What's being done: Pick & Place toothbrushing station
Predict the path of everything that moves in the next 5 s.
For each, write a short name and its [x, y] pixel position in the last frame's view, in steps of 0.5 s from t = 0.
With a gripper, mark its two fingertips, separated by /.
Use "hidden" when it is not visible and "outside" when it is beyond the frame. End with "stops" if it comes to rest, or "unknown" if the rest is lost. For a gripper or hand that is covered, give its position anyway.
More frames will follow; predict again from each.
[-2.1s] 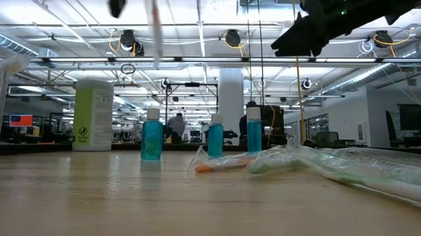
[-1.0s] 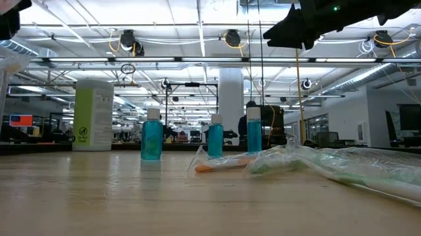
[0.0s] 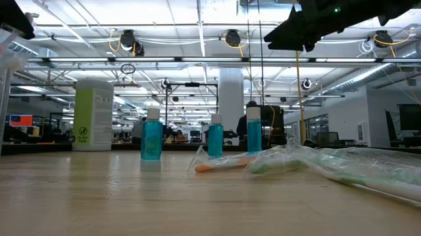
wrapped orange toothbrush: [3, 47] [6, 52] [16, 59] [18, 60] [15, 62] stops
robot's left gripper: [35, 35]/[35, 34] [37, 42]/[37, 32] [50, 34]/[49, 9] [72, 49]/[80, 35] [48, 71]/[54, 60] [64, 51]/[69, 37] outside outside [163, 40]/[163, 25] [133, 30]/[133, 16] [138, 43]/[139, 31]
robot's right gripper: [268, 39]/[273, 46] [268, 38]/[273, 46] [268, 38]/[273, 46] [267, 38]/[273, 46] [267, 38]/[273, 46] [268, 39]/[273, 46] [268, 39]/[273, 46] [291, 64]/[287, 72] [312, 109]/[306, 114] [306, 126]/[301, 129] [303, 144]/[296, 146]

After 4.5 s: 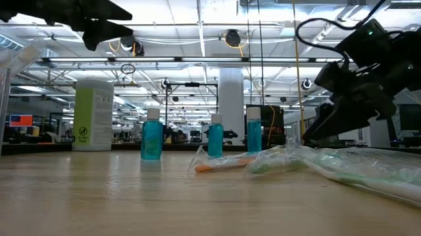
wrapped orange toothbrush: [237, 161] [237, 162] [237, 162] [236, 162] [231, 162] [224, 162] [219, 161] [215, 159] stops
wrapped orange toothbrush: [296, 156] [296, 156] [296, 156] [298, 156] [308, 145] [320, 131] [325, 130] [318, 148] [316, 155] stops
robot's left gripper: [133, 30]/[133, 16] [138, 43]/[139, 31] [139, 44]/[140, 32] [139, 44]/[140, 32] [139, 44]/[140, 33] [139, 44]/[140, 33] [139, 45]/[139, 34] [151, 39]/[150, 24] [177, 67]/[176, 56] [192, 116]/[192, 112] [188, 160]/[191, 162]
robot's right gripper: [306, 126]/[301, 129] [303, 144]/[296, 146] [295, 141]/[290, 140] [306, 151]/[302, 151] [298, 134]/[298, 134] [297, 99]/[297, 99] [381, 125]/[381, 125] [335, 117]/[333, 121] [303, 62]/[296, 78] [301, 58]/[295, 73] [301, 61]/[295, 75]

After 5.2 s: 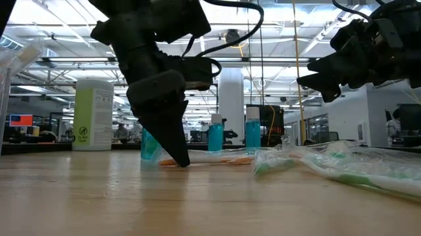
wrapped orange toothbrush: [213, 159] [213, 157] [195, 73] [178, 8] [189, 9] [191, 14] [194, 20] [194, 21] [194, 22] [194, 23] [192, 38]
robot's left gripper: [186, 168]/[189, 173] [181, 168]/[181, 168] [187, 70]/[187, 69] [178, 7]/[178, 7] [184, 32]/[184, 32] [183, 39]/[183, 38] [182, 44]/[182, 44] [182, 46]/[182, 45] [182, 46]/[182, 46] [181, 50]/[181, 48] [182, 55]/[180, 43]
robot's right gripper: [301, 61]/[295, 75] [301, 61]/[295, 75] [299, 66]/[294, 79] [295, 58]/[292, 71] [258, 14]/[256, 27] outside/[229, 2] outside outside outside outside [216, 1]/[216, 2]

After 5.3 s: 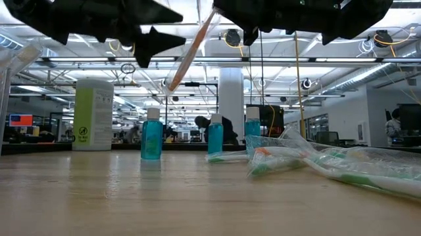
wrapped orange toothbrush: [193, 51] [195, 58] [196, 60] [198, 65] [192, 47] [114, 24] [25, 14] [7, 10] [7, 9] [8, 9] [24, 48]
robot's left gripper: [188, 39]/[186, 18] [214, 12]/outside [233, 16]/[236, 3] [233, 11]/[233, 7] outside outside outside outside outside outside [55, 4]/outside
robot's right gripper: [216, 2]/[216, 3] [216, 8]/[216, 9] [216, 9]/[216, 11] [216, 13]/[216, 14] [217, 9]/[215, 17] outside/[221, 15] outside/[233, 8] stops

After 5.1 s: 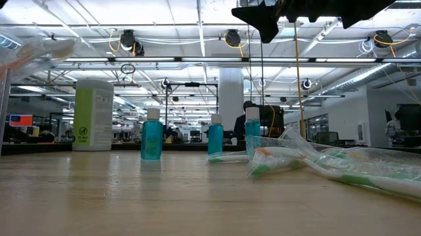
wrapped orange toothbrush: [28, 58] [28, 58] [28, 58] [28, 58] [32, 54] [35, 41] [9, 23] [2, 45] stops
robot's left gripper: outside [133, 11]/outside [140, 63]/[143, 49] [88, 86]/[91, 78] [69, 77]/[70, 73] [85, 59]/[85, 57] [54, 4]/[54, 3] [1, 8]/[1, 7] outside [7, 50]/[2, 37] [34, 3]/outside
robot's right gripper: outside/[234, 9] outside/[233, 7] outside/[233, 7] outside/[234, 5] outside/[234, 5] outside/[234, 5] outside/[234, 8] outside/[234, 1] stops

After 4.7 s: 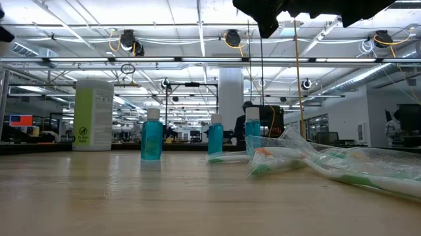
wrapped orange toothbrush: [310, 155] [310, 155] [310, 155] [313, 155] [321, 155] [329, 156] [333, 156] [348, 157] [362, 158] stops
wrapped green toothbrush: [283, 163] [283, 163] [283, 163] [284, 163] [289, 163] [293, 162] [294, 162] [288, 165] [279, 167] stops
robot's left gripper: [14, 38]/[5, 18] outside outside [152, 20]/outside [161, 34]/[162, 18] [163, 37]/[164, 22] [162, 37]/[164, 23] stops
robot's right gripper: outside outside [314, 24]/[288, 49] [342, 105]/[322, 109] [365, 117]/[342, 133] [313, 136]/[318, 133] [290, 112]/[291, 125] [359, 123]/[352, 147] [369, 118]/[358, 136] [384, 163]/[366, 165] [369, 164]/[365, 163]

